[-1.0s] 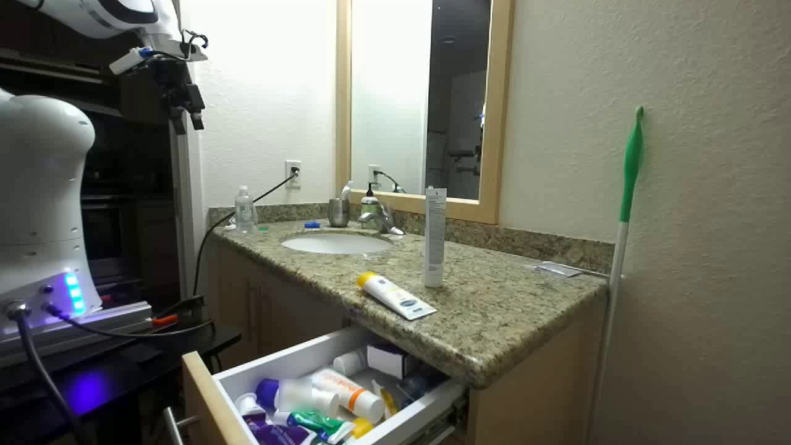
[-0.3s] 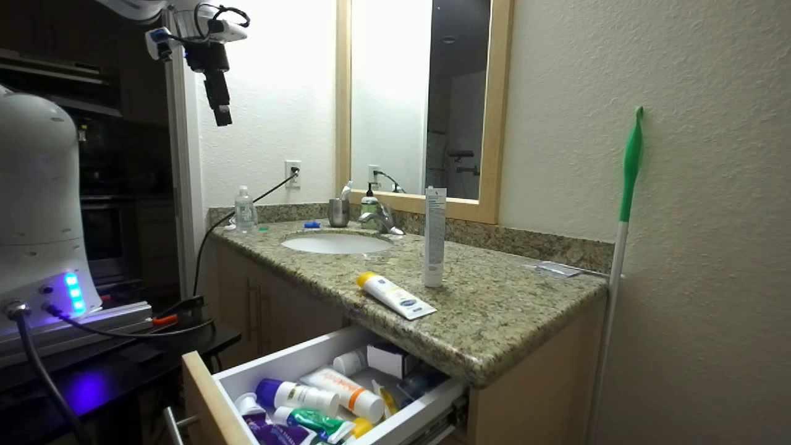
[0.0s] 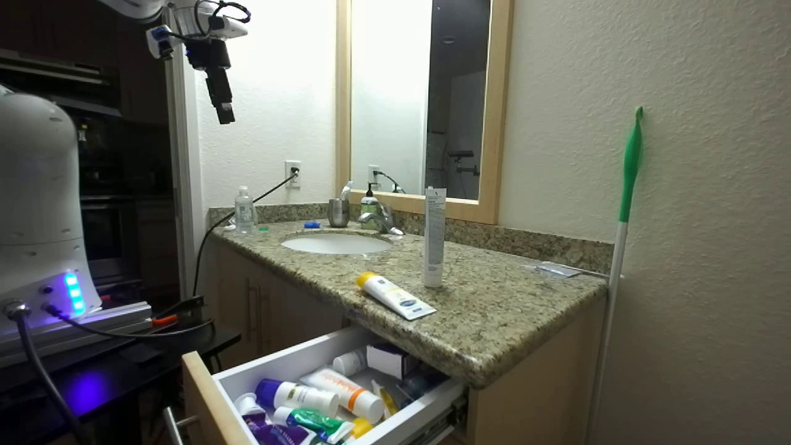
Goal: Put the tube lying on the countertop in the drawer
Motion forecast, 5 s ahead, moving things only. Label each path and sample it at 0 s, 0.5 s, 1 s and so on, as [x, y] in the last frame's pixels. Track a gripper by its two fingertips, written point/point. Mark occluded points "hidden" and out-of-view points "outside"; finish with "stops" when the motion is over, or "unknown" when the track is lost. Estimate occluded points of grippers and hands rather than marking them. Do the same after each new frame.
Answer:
black robot gripper: [224, 122]/[231, 121] [281, 147]/[289, 144] [325, 158]/[337, 157] [333, 184]/[352, 183] [340, 210]/[367, 208] [348, 235]/[382, 233] [361, 251]/[395, 247] [373, 266]/[408, 260] [372, 277]/[407, 272] [370, 288]/[406, 284] [372, 292]/[403, 287]

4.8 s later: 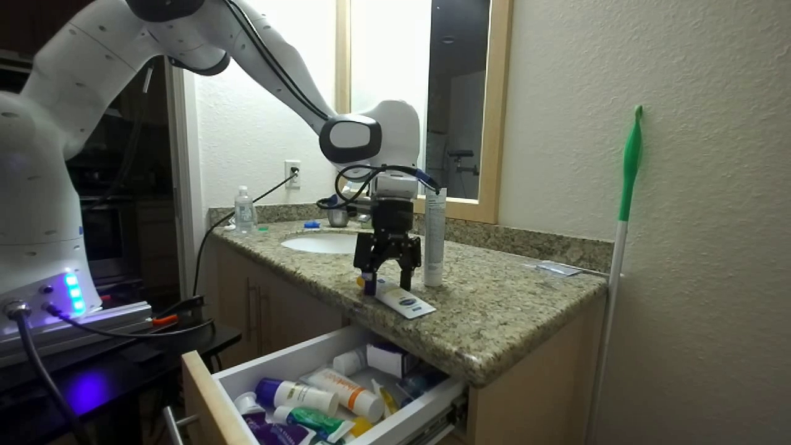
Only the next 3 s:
white tube with yellow cap: [395, 295] [393, 288] [391, 281] [364, 277] [337, 273] [326, 314] [325, 365]
black robot gripper: [370, 294]/[405, 290] [375, 288]/[399, 282] [381, 282]/[392, 274] [355, 279]/[368, 271] [330, 276]/[343, 268] [321, 269]/[340, 265] [323, 262]/[349, 262]

